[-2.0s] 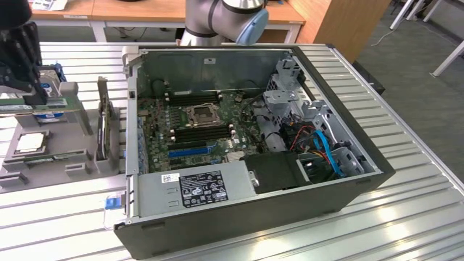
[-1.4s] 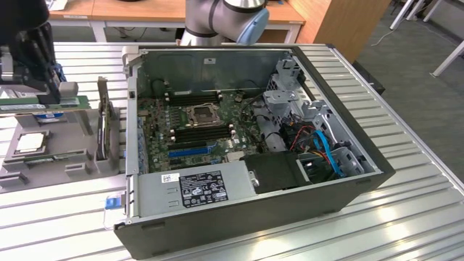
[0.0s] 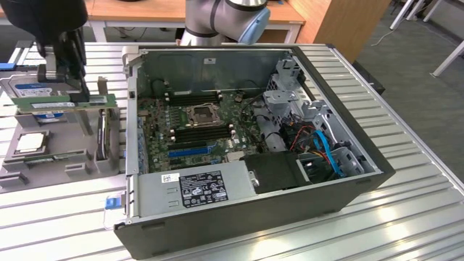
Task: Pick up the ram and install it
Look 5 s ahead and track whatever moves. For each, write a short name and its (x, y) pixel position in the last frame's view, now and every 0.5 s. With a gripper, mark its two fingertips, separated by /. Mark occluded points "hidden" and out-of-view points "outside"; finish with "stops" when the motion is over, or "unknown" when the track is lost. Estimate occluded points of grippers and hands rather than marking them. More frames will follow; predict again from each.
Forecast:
green RAM stick: (64, 103) (73, 102) (82, 102) (91, 101) (100, 101) (109, 100) (118, 100) (128, 99) (138, 99) (147, 98) (157, 97)
black robot gripper: (80, 102)/(81, 99) (88, 102)/(89, 99) (97, 101)/(98, 98) (105, 101)/(107, 98) (115, 100)/(116, 97) (124, 100)/(125, 97) (132, 99)/(133, 96) (141, 99)/(142, 96) (152, 98)/(152, 95) (161, 97)/(162, 94) (170, 96)/(170, 94)

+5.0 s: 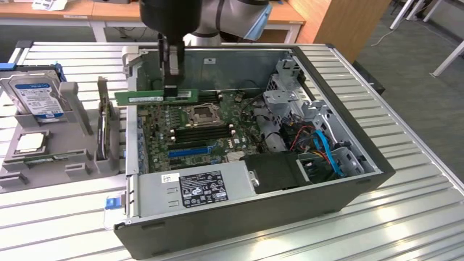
green RAM stick: (157, 97) (168, 96) (176, 96) (184, 96) (194, 96) (202, 95) (206, 94) (207, 94) (207, 94) (207, 92) (206, 86)
black robot gripper: (170, 96)/(170, 94) (182, 96)/(182, 93) (190, 95)/(190, 92) (199, 95)/(199, 92) (208, 94)/(207, 91) (216, 94)/(215, 91) (221, 94)/(220, 91) (221, 93)/(220, 90) (221, 92)/(220, 89) (221, 90)/(220, 87) (220, 85)/(219, 82)

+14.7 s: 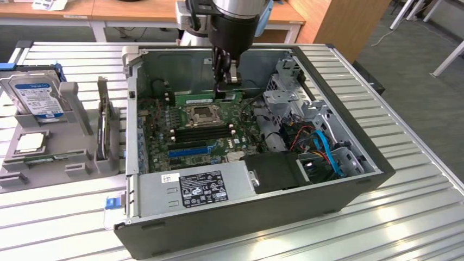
green RAM stick: (207, 100) (207, 101) (207, 102) (207, 104) (207, 105) (207, 107) (207, 109) (206, 110) (206, 112) stops
black robot gripper: (220, 99)/(220, 96) (220, 100)/(220, 97) (220, 101)/(219, 98) (219, 103)/(219, 100) (219, 104)/(218, 102) (219, 106)/(218, 103) (219, 107)/(218, 104) (218, 109)/(218, 106) (218, 110)/(218, 107) stops

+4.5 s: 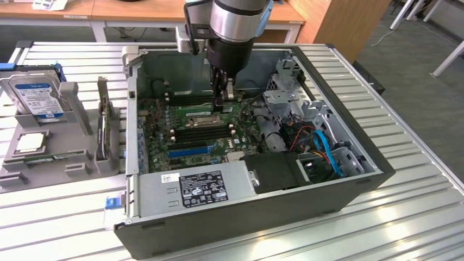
green RAM stick: (206, 113) (206, 115) (205, 117) (205, 118) (205, 120) (205, 121) (205, 123) stops
black robot gripper: (218, 112)/(218, 109) (218, 114)/(217, 111) (218, 115)/(217, 113) (218, 117)/(217, 115) (217, 119)/(216, 116) (217, 121)/(216, 118) (216, 123)/(216, 120) stops

